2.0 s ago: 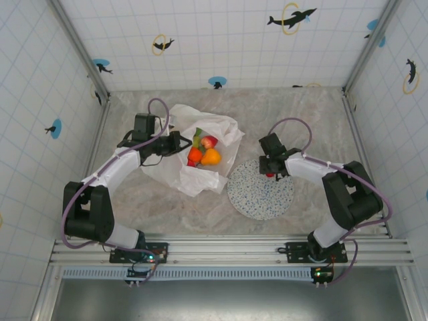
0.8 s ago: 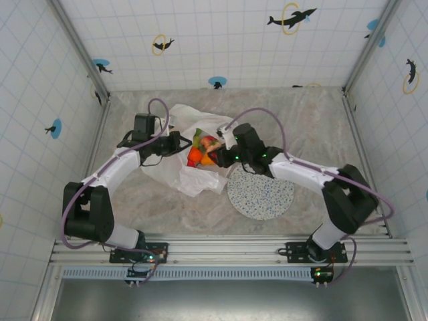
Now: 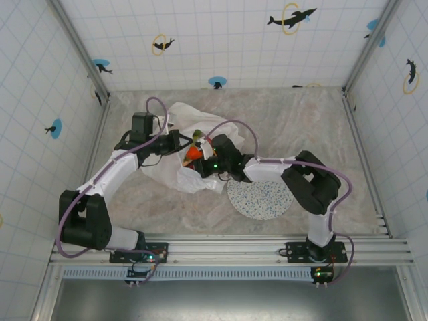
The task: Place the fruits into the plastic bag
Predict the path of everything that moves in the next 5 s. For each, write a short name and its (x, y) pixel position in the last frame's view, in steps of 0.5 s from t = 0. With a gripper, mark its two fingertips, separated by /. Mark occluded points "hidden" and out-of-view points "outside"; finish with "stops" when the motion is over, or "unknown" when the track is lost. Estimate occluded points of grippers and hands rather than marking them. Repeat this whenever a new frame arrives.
robot's right gripper: (183, 170)/(191, 166) (182, 170)/(192, 167) (190, 164)/(201, 161) (216, 154)/(230, 148) (246, 160)/(261, 158) (250, 157)/(265, 160) (238, 163)/(252, 166) (230, 164)/(242, 168) (227, 159)/(234, 162) (224, 162)/(227, 163) (226, 155)/(226, 155)

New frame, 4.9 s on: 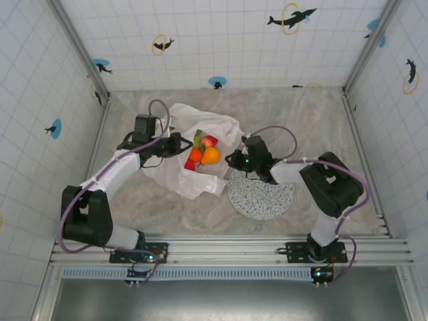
white plastic bag: (195, 152) (202, 146) (202, 136) (202, 132) (204, 134) (206, 133) stops
yellow-orange pear: (211, 156) (193, 135) (197, 140) (200, 142) (202, 141) stops
robot's left gripper: (192, 144)/(192, 144) (185, 123)/(185, 123) (181, 126)/(181, 126) (178, 120)/(178, 120) (178, 123)/(178, 123) (179, 123)/(179, 123) (174, 125)/(180, 121) (154, 115)/(169, 109) (133, 139)/(153, 130) (124, 170)/(143, 158) (123, 175)/(145, 167)
robot's right gripper: (226, 158)/(226, 158) (229, 141)/(229, 141) (228, 130)/(228, 130) (222, 115)/(222, 115) (224, 116)/(224, 116) (230, 114)/(230, 114) (230, 112)/(241, 112) (248, 100)/(270, 100) (270, 115)/(297, 115) (279, 148)/(305, 148) (295, 164)/(320, 168)

